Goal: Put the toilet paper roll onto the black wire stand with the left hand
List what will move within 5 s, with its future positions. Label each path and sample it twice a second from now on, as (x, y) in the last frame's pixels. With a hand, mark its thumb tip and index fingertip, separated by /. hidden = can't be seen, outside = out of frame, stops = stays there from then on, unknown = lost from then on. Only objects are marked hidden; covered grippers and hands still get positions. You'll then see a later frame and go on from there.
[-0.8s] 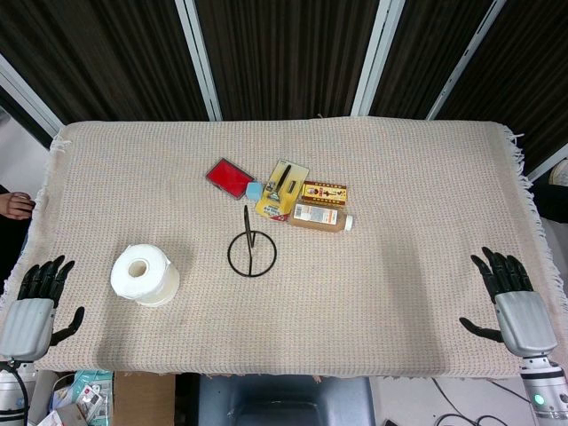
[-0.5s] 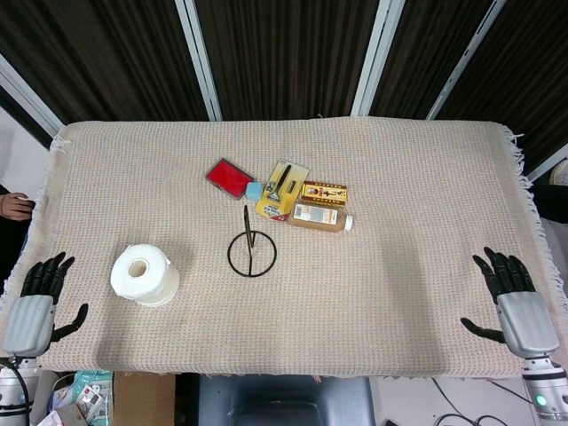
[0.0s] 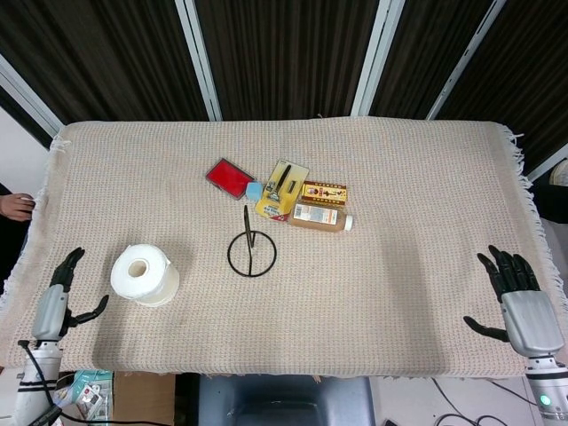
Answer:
white toilet paper roll: (145, 275) (145, 275) (147, 273) (147, 269) (134, 252) (140, 188) (178, 195) (204, 199) (214, 200) (225, 201) (230, 207)
left robot hand: (107, 296)/(83, 250) (127, 297)/(109, 250) (138, 294)/(121, 246) (146, 289)/(128, 242) (134, 270)/(113, 229) (139, 216)/(106, 162) (174, 220)/(150, 166) (198, 223)/(180, 167) (209, 225)/(191, 166) (220, 228)/(205, 167) (225, 237)/(216, 175)

